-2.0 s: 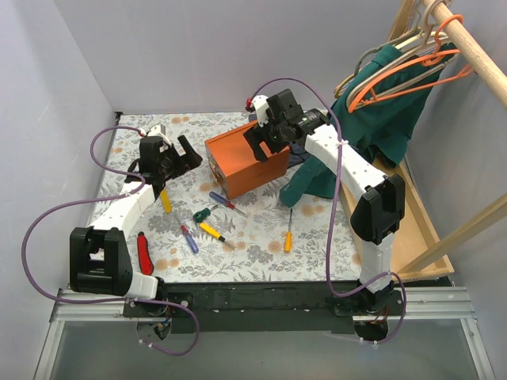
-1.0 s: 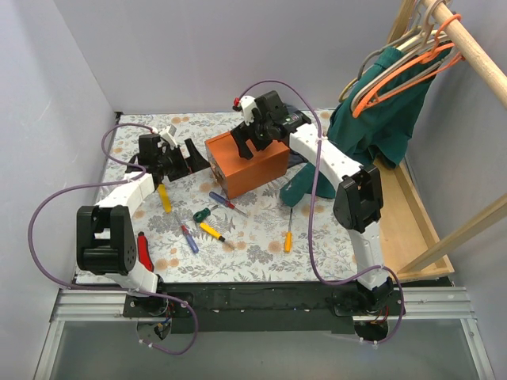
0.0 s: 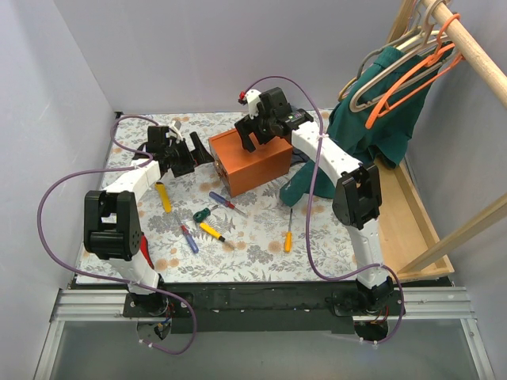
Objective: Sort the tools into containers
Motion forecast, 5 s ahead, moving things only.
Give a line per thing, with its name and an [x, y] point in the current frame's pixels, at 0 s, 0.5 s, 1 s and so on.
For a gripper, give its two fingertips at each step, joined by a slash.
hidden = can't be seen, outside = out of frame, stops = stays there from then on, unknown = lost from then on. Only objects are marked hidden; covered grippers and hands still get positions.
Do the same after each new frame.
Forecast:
clear upper drawer: [243, 160] [243, 160] [235, 162] [221, 165] [213, 166] stops
blue and red screwdriver: [186, 234] [186, 234] [186, 234] [186, 234] [186, 234] [186, 234] [186, 234] [186, 231] [190, 188] [201, 167] hidden
robot's left gripper: [195, 169]/[215, 159] [198, 166]/[217, 155] [190, 169]/[212, 160] [163, 179]/[188, 170] [171, 187]/[191, 206] [189, 222]/[187, 246] [194, 236]/[186, 255] [194, 248]/[192, 253] [202, 188]/[201, 194] [217, 166]/[217, 173] [223, 159]/[221, 175]

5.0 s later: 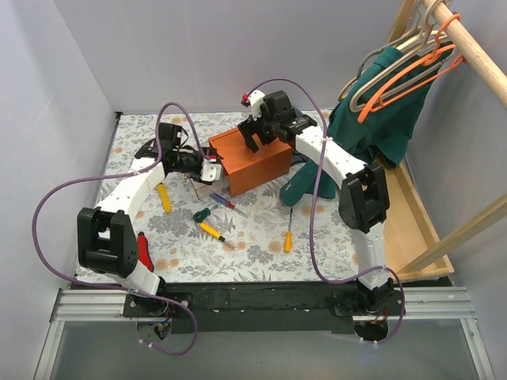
yellow screwdriver: [216, 235] [216, 235] [216, 235] [216, 235] [216, 235] hidden hidden [235, 181] [215, 134] [213, 160] hidden
stubby green screwdriver: [204, 214] [204, 214] [204, 214] hidden hidden hidden [199, 203] stops
robot's left gripper: [223, 159]/[221, 175] [217, 164]/[214, 184] [222, 210]/[213, 222] [218, 232]/[208, 243] [221, 235]/[210, 246] [221, 240]/[219, 243] [239, 209]/[236, 212] [245, 191]/[244, 195] [222, 117]/[225, 120] [206, 143]/[212, 141] [197, 133]/[212, 129]
robot's right gripper: [248, 145]/[266, 130] [248, 145]/[267, 130] [249, 145]/[267, 130] [250, 145]/[269, 129] [251, 145]/[269, 129] [254, 144]/[273, 129] [255, 145]/[273, 130] [256, 146]/[275, 131] [256, 145]/[274, 130] [260, 145]/[279, 130] [299, 222]/[299, 197]

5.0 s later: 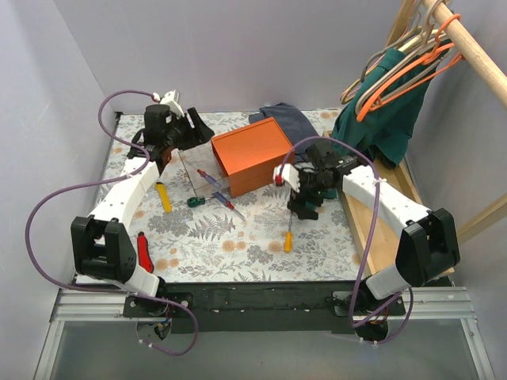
orange screwdriver: [288, 232] [288, 232] [283, 233] [256, 185] [219, 164] [201, 143] [204, 160] [205, 168] stops
robot's left gripper: [198, 137]/[213, 132] [174, 119]/[197, 121] [167, 127]/[189, 128] [162, 136]/[184, 134] [143, 149]/[165, 142] [138, 159]/[159, 152] [145, 171]/[165, 165] [177, 203]/[192, 211] [181, 203]/[194, 212] [182, 194]/[193, 204] [184, 198]/[193, 210]
robot's right gripper: [298, 217]/[300, 192] [302, 244]/[287, 223] [281, 244]/[279, 242] [247, 193]/[246, 192] [209, 159]/[208, 158] [194, 136]/[194, 135] [195, 147]/[198, 142] [211, 135]/[215, 127] [228, 131]/[234, 123] [233, 133]/[239, 124] [236, 134]/[242, 125]

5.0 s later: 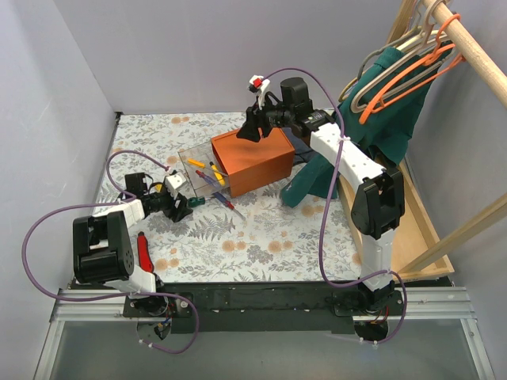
stubby green screwdriver: [200, 201] [200, 201] [201, 202] [191, 208] [186, 155] [198, 147] [202, 174] stops
blue and red screwdriver: [228, 204] [228, 204] [228, 204] [228, 204] [228, 204] [228, 204] [228, 204] [228, 204] [228, 204] [228, 204] [224, 221]
robot's left gripper: [184, 198]/[193, 210] [188, 198]/[195, 211] [192, 198]/[196, 206] [181, 208]/[185, 217] [174, 158]/[182, 164] [187, 154]/[195, 154] [175, 132]/[192, 135] [127, 130]/[158, 137] [124, 147]/[156, 152] [126, 152]/[157, 156] [127, 152]/[158, 157]
robot's right gripper: [236, 134]/[242, 125] [237, 138]/[244, 128] [240, 139]/[247, 130] [251, 140]/[257, 131] [253, 145]/[260, 136] [258, 153]/[265, 144] [241, 206]/[248, 193] [232, 225]/[243, 210] [236, 223]/[244, 213] [238, 219]/[244, 212] [241, 228]/[241, 228]

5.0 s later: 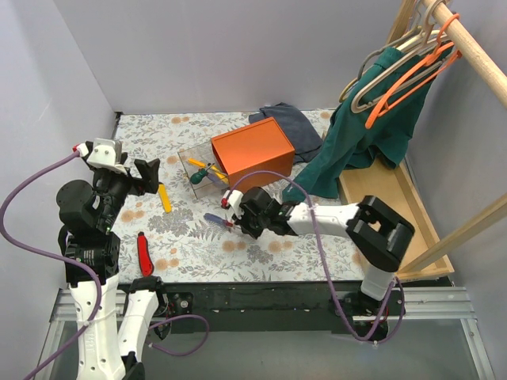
clear upper drawer: [213, 166] [213, 166] [213, 166] [213, 166] [213, 166] [213, 166] [214, 166] [221, 163] [232, 160] stops
blue and red screwdriver: [211, 177] [211, 177] [211, 177] [211, 177] [211, 175] [211, 173] [211, 173] [216, 170] [225, 168] stops
stubby green screwdriver: [201, 174] [201, 174] [201, 174] [203, 179] [205, 185] [206, 186] [207, 185] [213, 181] [224, 174] stops
blue and red screwdriver: [224, 222] [197, 184] [199, 159] [200, 162] [202, 173] [202, 173] [203, 172] [210, 170] [221, 165] stops
robot's left gripper: [127, 152]/[158, 157] [135, 145]/[165, 152] [127, 142]/[159, 148] [124, 142]/[156, 148] [145, 164]/[171, 168] [176, 167]/[177, 167] [184, 167]/[186, 167] [190, 159]/[191, 159] [204, 154]/[205, 154] [197, 153]/[198, 153] [202, 163]/[204, 163]
robot's right gripper: [242, 229]/[242, 229] [223, 193]/[223, 193] [214, 165]/[214, 165] [207, 172]/[216, 161] [223, 147]/[232, 138] [250, 139]/[250, 139] [250, 147]/[250, 147] [246, 148]/[246, 148] [247, 150]/[247, 150] [249, 152]/[249, 152] [251, 153]/[251, 153]

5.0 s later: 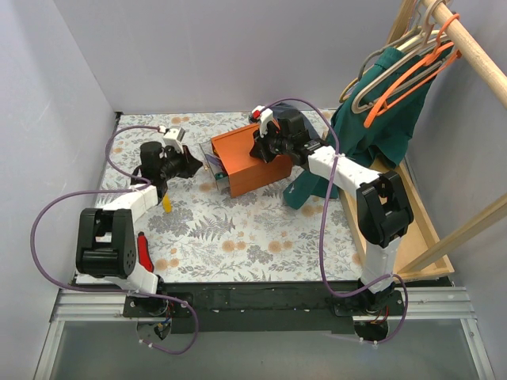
clear upper drawer: [233, 160] [246, 157] stops
clear lower drawer: hidden [248, 167] [248, 167] [248, 167] [248, 167] [248, 167] [248, 167] [237, 170] [224, 173] stops
robot's left gripper: [202, 162]/[203, 163] [216, 159]/[218, 160] [206, 166]/[216, 163] [211, 171]/[220, 166] [196, 183]/[206, 179] [203, 183]/[214, 178] [211, 175]/[221, 170] [199, 179]/[211, 173] [180, 188]/[197, 181] [179, 175]/[196, 171] [157, 187]/[175, 181]

